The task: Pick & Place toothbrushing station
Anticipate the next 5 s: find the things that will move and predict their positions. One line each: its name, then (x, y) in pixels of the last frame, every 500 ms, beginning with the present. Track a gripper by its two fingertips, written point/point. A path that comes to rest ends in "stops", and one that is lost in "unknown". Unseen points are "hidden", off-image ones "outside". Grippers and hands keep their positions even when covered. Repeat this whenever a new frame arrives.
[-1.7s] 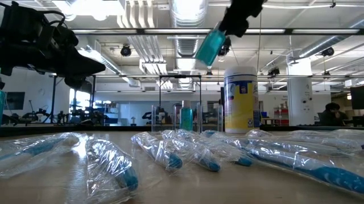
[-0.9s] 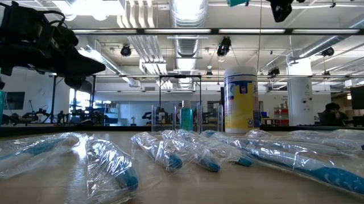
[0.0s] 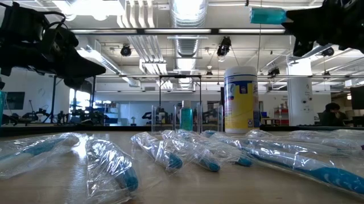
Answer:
teal mouthwash bottle: (271, 16) (271, 17) (268, 23) (260, 30) (245, 27) (221, 31) (205, 49) (196, 70) (187, 91) (182, 103) (180, 109)
robot's left gripper: (103, 73)/(102, 72) (102, 74)/(102, 73) (102, 74)/(102, 73) (102, 75)/(102, 74) (102, 75)/(102, 74) (102, 75)/(102, 74) (102, 76)/(101, 75) (101, 78)/(101, 77) stops
robot's right gripper: (285, 15)/(281, 20) (284, 16)/(281, 21) (283, 19)/(279, 24) (273, 28)/(271, 32) (256, 15)/(255, 19) (228, 24)/(228, 26) (206, 46)/(204, 47) (194, 65)/(192, 66) (190, 84)/(188, 85) (182, 90)/(181, 91) (180, 95)/(180, 96)

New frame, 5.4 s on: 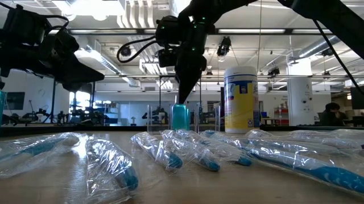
robot's left gripper: (101, 80)/(100, 79) (101, 80)/(100, 79) (101, 80)/(100, 79) (100, 81)/(100, 80) (99, 84)/(98, 84) (101, 78)/(101, 77) (102, 76)/(101, 75) (101, 73)/(101, 72) (101, 50)/(101, 49) (90, 21)/(90, 21) (86, 4)/(86, 4)
robot's right gripper: (180, 102)/(180, 103) (180, 104)/(180, 105) (180, 101)/(179, 102) (180, 64)/(179, 68) outside outside outside outside (288, 25)/(288, 25) stops

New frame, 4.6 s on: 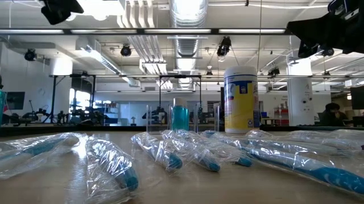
robot's left gripper: (87, 18)/(87, 18) (83, 3)/(83, 3) (62, 14)/(59, 8) (27, 30)/(12, 14) (16, 30)/outside (8, 44)/outside (5, 52)/outside outside outside (5, 70)/outside (5, 67)/outside

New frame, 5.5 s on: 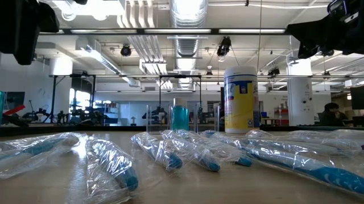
teal mouthwash bottle: (1, 107) (1, 107) (1, 107) (1, 107) (2, 94) (3, 77) (24, 63) (59, 50) (82, 44) (91, 51) (100, 64)
robot's left gripper: (25, 57)/(11, 44) (5, 57)/outside outside outside outside outside (37, 17)/(27, 7) (74, 1)/outside (73, 33)/(71, 25) (78, 43)/(74, 36) (87, 59)/(85, 53)

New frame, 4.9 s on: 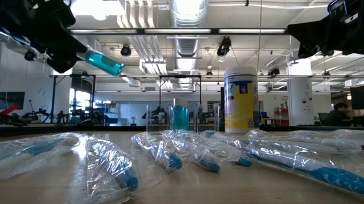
teal mouthwash bottle: (101, 61) (98, 75) (101, 50) (125, 29) (151, 48) (177, 66) (186, 80) (188, 88) (188, 90) (183, 99) (180, 105)
robot's left gripper: (88, 54)/(85, 48) (85, 63)/(82, 58) (89, 41)/(86, 35) (115, 20)/(113, 15) (147, 32)/(148, 30) (174, 53)/(173, 51) (182, 67)/(181, 67) (182, 77)/(180, 77) (181, 78)/(179, 78) (177, 84)/(175, 84) (175, 92)/(173, 92)

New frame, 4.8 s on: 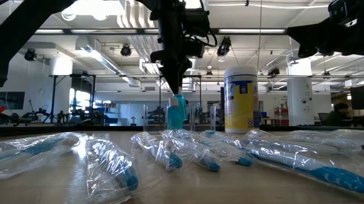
teal mouthwash bottle: (180, 104) (181, 106) (183, 108) (183, 108) (184, 109) (184, 115) stops
robot's left gripper: (175, 91)/(172, 91) (177, 96)/(175, 96) (178, 97)/(175, 98) (177, 102)/(174, 103) (180, 100)/(176, 101) (179, 96)/(174, 97) (180, 87)/(175, 88) (187, 83)/(186, 83) (184, 96)/(184, 96) (181, 99)/(181, 99) (175, 98)/(175, 98)

